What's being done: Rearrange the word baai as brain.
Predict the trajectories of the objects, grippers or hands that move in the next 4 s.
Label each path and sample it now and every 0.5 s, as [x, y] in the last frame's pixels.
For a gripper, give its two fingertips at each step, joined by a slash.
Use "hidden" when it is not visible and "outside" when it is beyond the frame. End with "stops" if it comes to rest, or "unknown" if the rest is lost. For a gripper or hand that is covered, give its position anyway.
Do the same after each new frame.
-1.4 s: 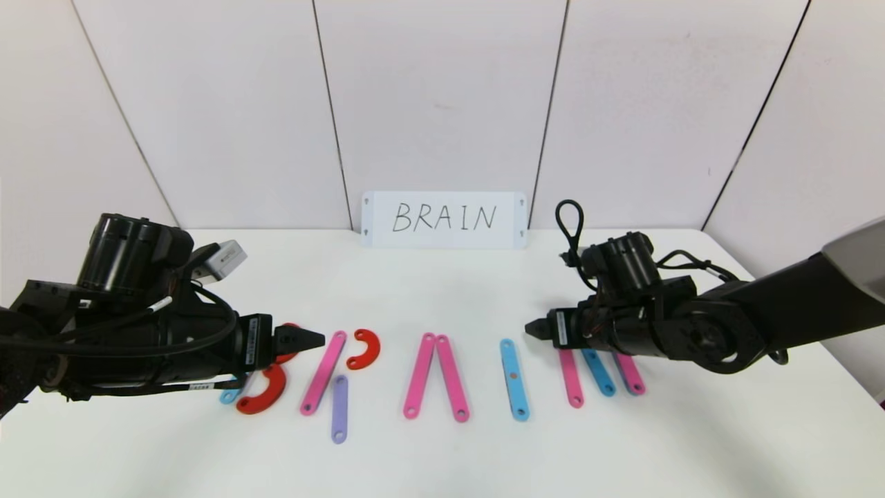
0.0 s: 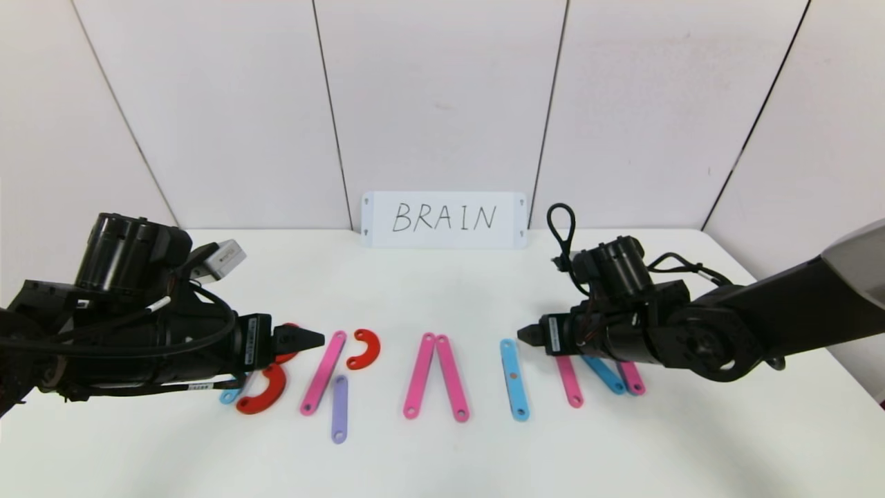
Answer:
robot's left gripper: [259, 349]/[317, 341] [258, 351]/[317, 343] [243, 337]/[302, 332] [170, 351]/[235, 364] [28, 449]/[104, 496] outside outside outside outside
robot's right gripper: [527, 332]/[583, 329] [540, 321]/[598, 319] [584, 297]/[648, 297] [684, 324]/[763, 322] [878, 396]/outside outside outside outside outside

